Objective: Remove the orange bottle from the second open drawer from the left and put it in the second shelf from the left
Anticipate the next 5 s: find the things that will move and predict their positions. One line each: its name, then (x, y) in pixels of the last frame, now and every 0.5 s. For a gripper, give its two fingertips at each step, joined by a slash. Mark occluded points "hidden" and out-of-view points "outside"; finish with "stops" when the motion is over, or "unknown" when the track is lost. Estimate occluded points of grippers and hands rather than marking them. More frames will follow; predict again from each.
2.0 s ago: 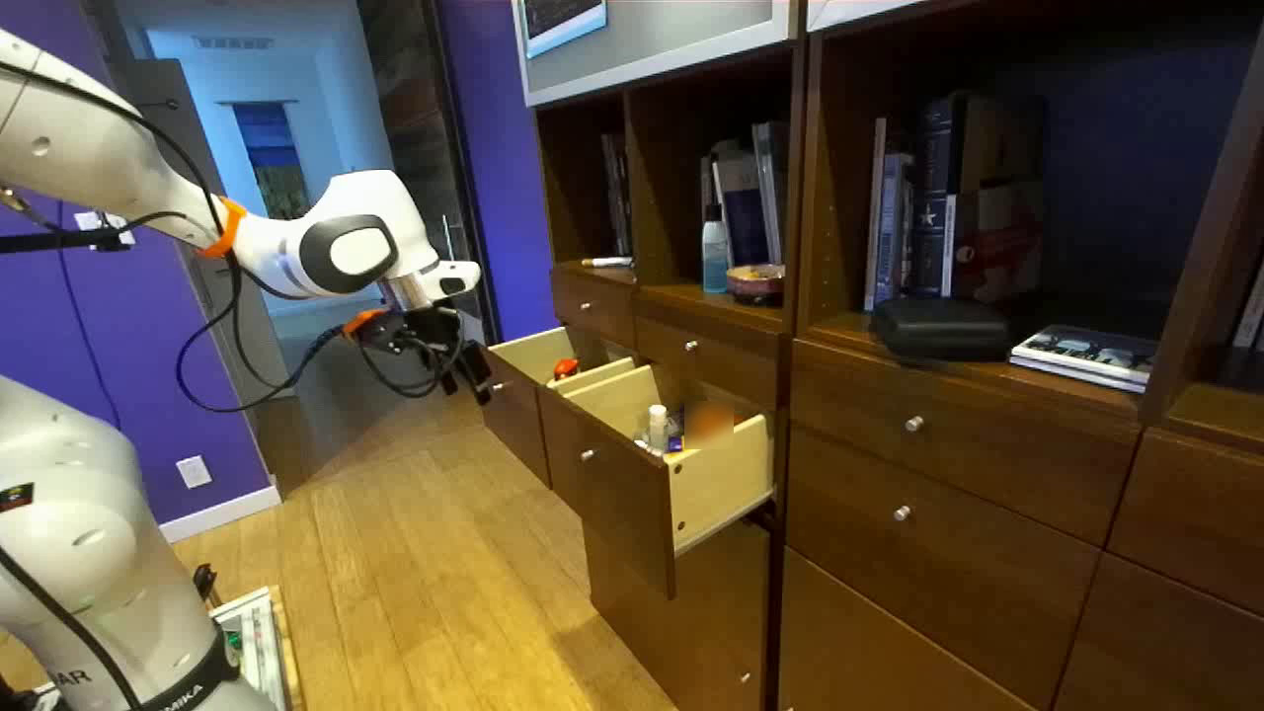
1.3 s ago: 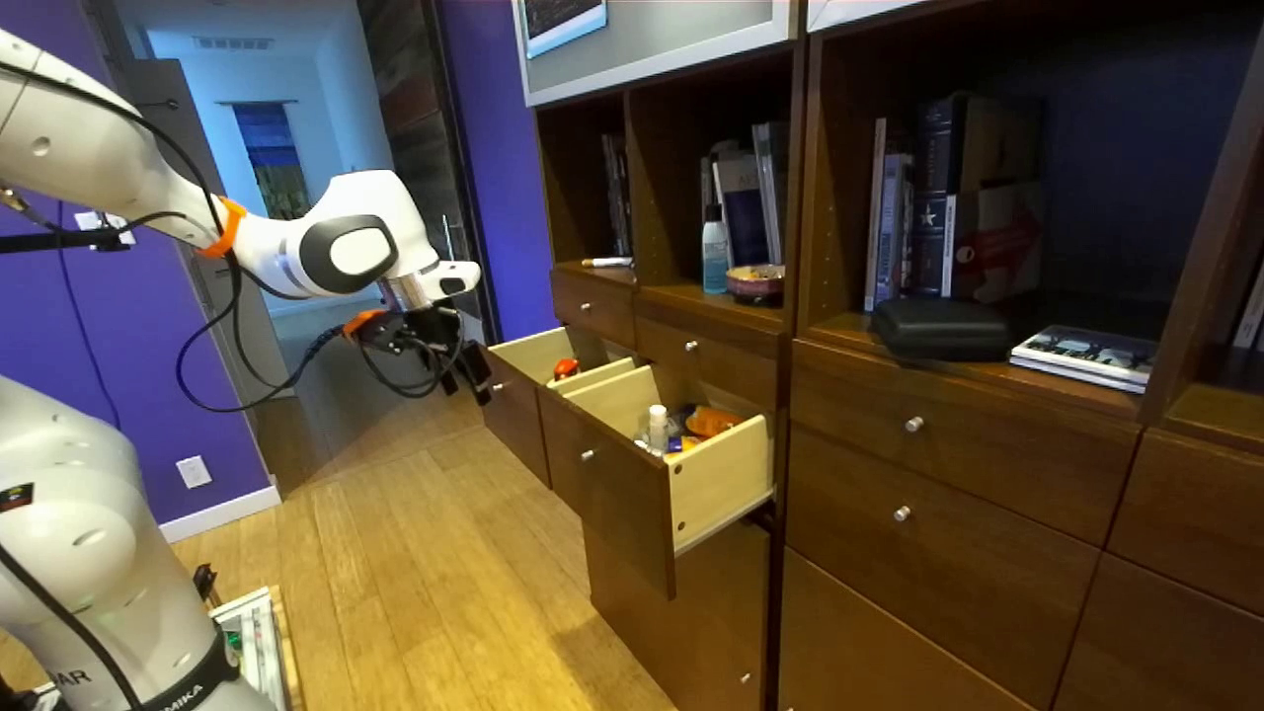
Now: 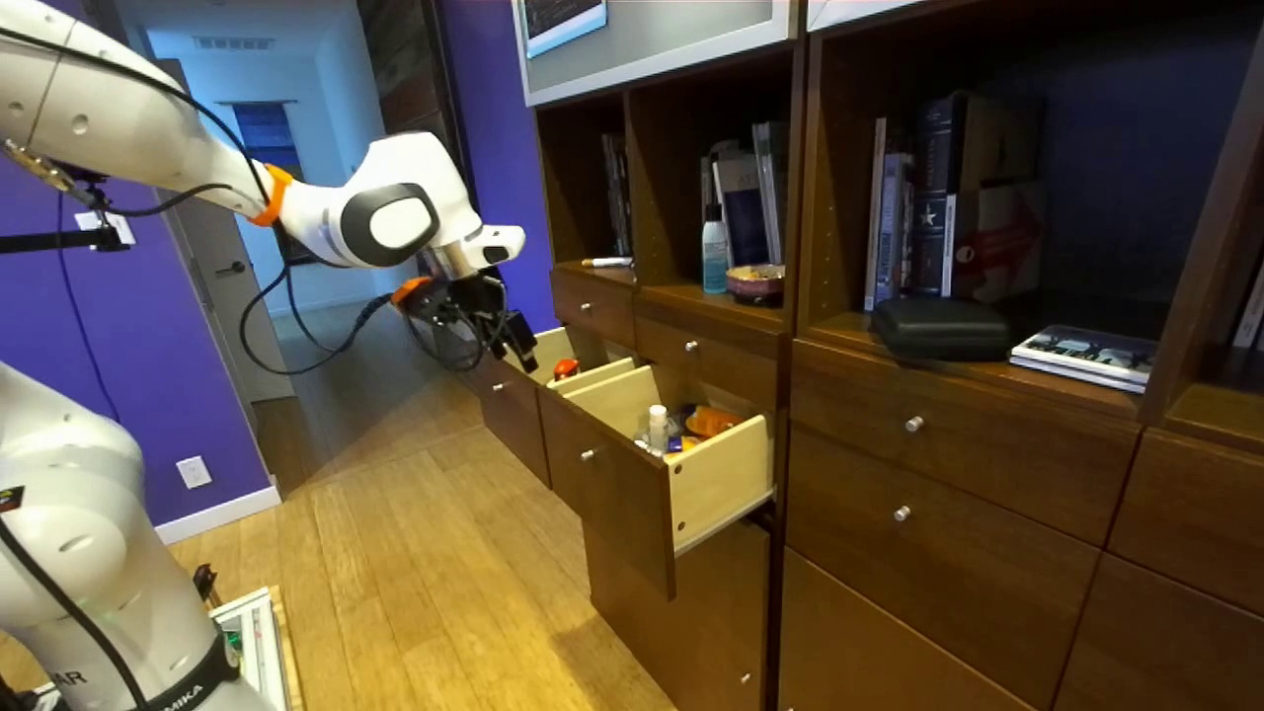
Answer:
gripper: (533, 369)/(504, 357) (606, 371)/(579, 357) (653, 410)/(632, 391) (664, 416)/(644, 396) (686, 425)/(666, 404) (705, 429)/(686, 408) (720, 435)/(702, 415) (726, 439)/(707, 420) (730, 453)/(711, 434) (736, 460)/(717, 441) (743, 460)/(725, 443)

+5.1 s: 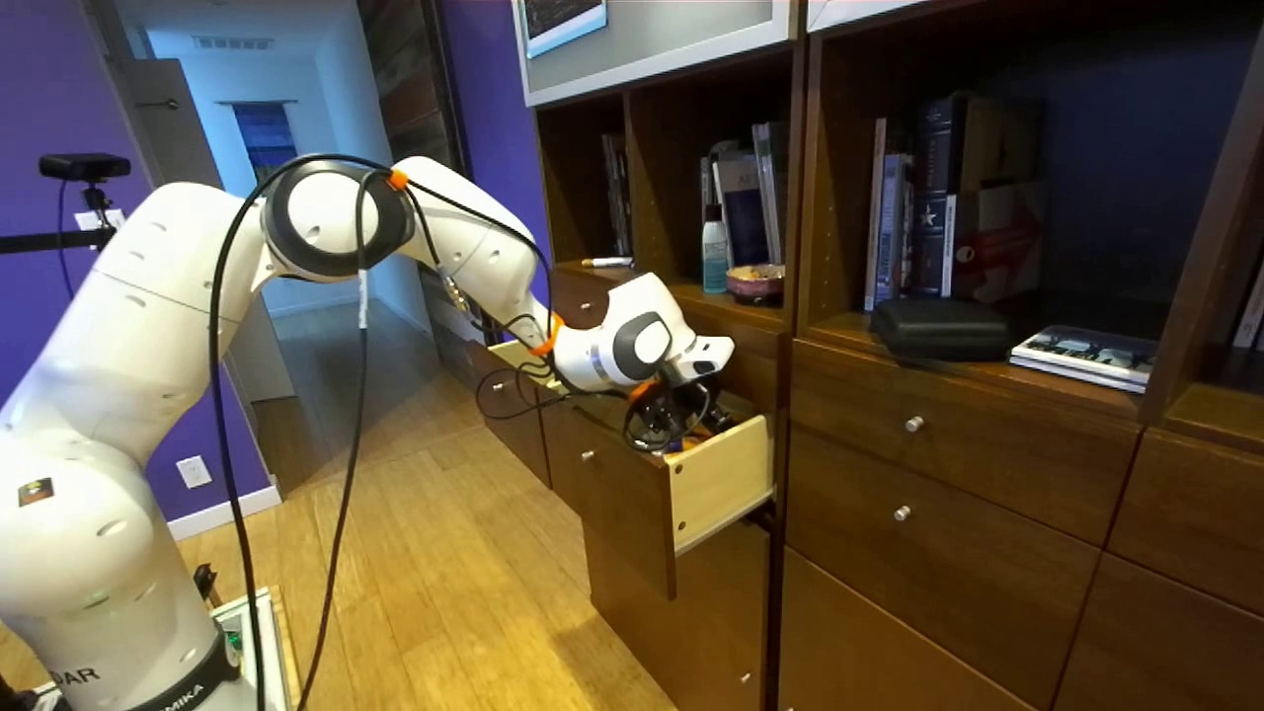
orange bottle: hidden hidden hidden hidden (668, 444) (671, 440) (665, 434) (661, 411) (658, 371) (659, 328) (661, 284)
gripper: (744, 460)/(727, 445) (744, 459)/(730, 447) (725, 440)/(706, 431) (704, 427)/(679, 424) (689, 425)/(660, 425) (697, 424)/(667, 424) (688, 421)/(658, 418) (685, 388)/(657, 380) (688, 341)/(662, 329) (692, 269)/(665, 259) (687, 209)/(661, 199)

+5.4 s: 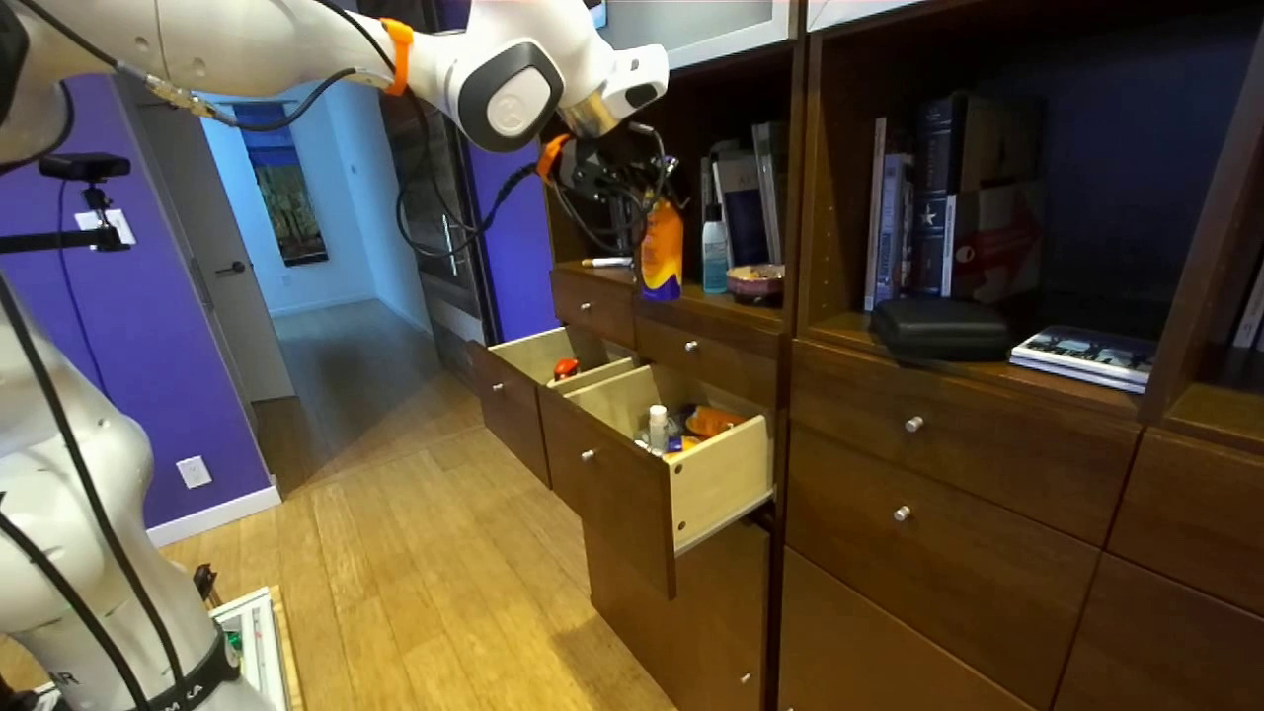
gripper: (689, 215)/(663, 205) (679, 211)/(653, 202) (663, 200)/(637, 195) (675, 211)/(651, 206) (683, 210)/(662, 204) (691, 210)/(670, 204) (697, 217)/(676, 211) (702, 213)/(670, 205) (700, 210)/(667, 205) (691, 200)/(656, 198) (672, 207)/(633, 206)

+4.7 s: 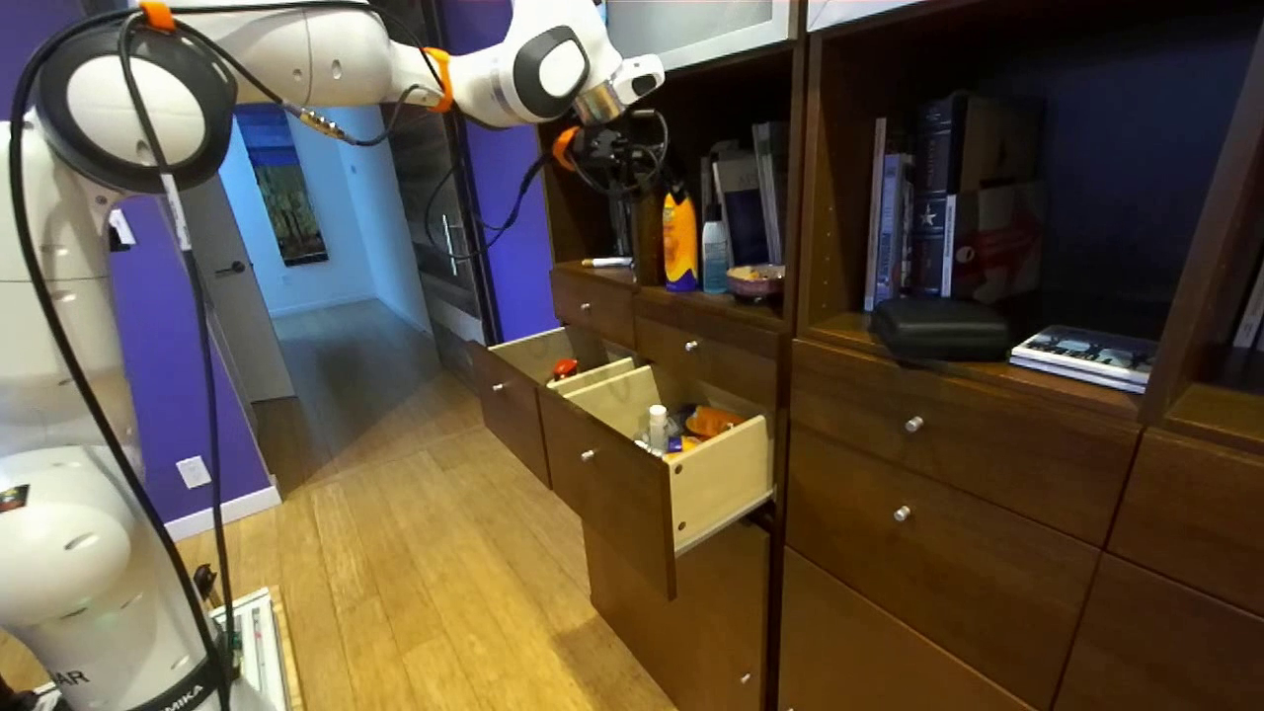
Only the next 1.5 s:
gripper: (682, 201)/(644, 200) (665, 221)/(625, 218) (623, 265)/(585, 256) (586, 285)/(550, 272)

